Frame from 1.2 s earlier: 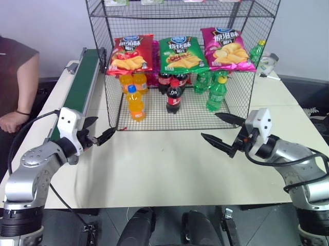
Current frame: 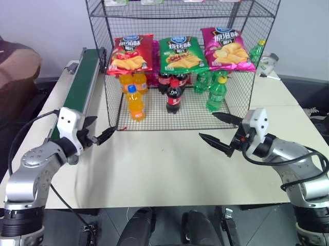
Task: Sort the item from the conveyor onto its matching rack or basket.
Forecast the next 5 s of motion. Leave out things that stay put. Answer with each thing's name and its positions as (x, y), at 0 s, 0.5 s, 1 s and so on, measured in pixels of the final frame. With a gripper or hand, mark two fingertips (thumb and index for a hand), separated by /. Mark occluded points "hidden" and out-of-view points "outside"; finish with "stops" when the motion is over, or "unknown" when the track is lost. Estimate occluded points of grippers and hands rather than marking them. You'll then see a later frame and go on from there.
orange soda bottle with blue cap: (135, 104) (135, 104) (126, 101) (93, 80) (65, 50) (74, 50) (70, 61) (66, 71) (61, 83) (54, 97) (48, 112)
left gripper: (97, 117)/(117, 127) (93, 116)/(113, 126) (92, 116)/(112, 125) (92, 114)/(112, 124) (90, 113)/(111, 122) (76, 111)/(100, 117) (47, 108)/(76, 110) (31, 113)/(62, 113) (25, 113)/(56, 112) (23, 114)/(54, 113) (25, 114)/(53, 112)
right gripper: (212, 113)/(199, 133) (211, 114)/(198, 134) (209, 113)/(197, 133) (207, 112)/(195, 131) (205, 110)/(192, 130) (204, 110)/(191, 130) (203, 110)/(190, 130) (200, 112)/(187, 132) (199, 111)/(186, 131) (197, 110)/(185, 130) (194, 113)/(183, 134)
human hand: outside (119, 77)/(132, 90) (121, 77)/(135, 80) (85, 57)/(100, 52) (56, 31)/(70, 27) (65, 33)/(79, 29) (53, 43)/(66, 41) (11, 73)/(17, 81) (12, 115)/(17, 121) (14, 118)/(18, 125) (13, 119)/(17, 126)

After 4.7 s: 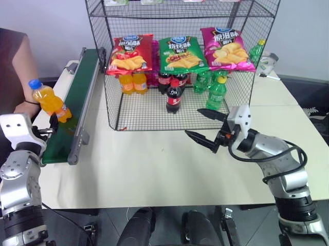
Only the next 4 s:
orange soda bottle with blue cap: (51, 103) (45, 118) (45, 110) (107, 105) (133, 103) (132, 106) stops
left gripper: (23, 114)/(54, 113) (27, 114)/(53, 111) (29, 102)/(55, 98) (96, 97)/(119, 97) (125, 96)/(141, 96) (124, 94)/(143, 94) (117, 96)/(139, 96) (106, 103)/(127, 107) (100, 107)/(119, 116)
right gripper: (197, 110)/(185, 131) (192, 115)/(182, 137) (191, 118)/(180, 139) (197, 112)/(185, 133) (203, 112)/(189, 132) (204, 112)/(190, 132) stops

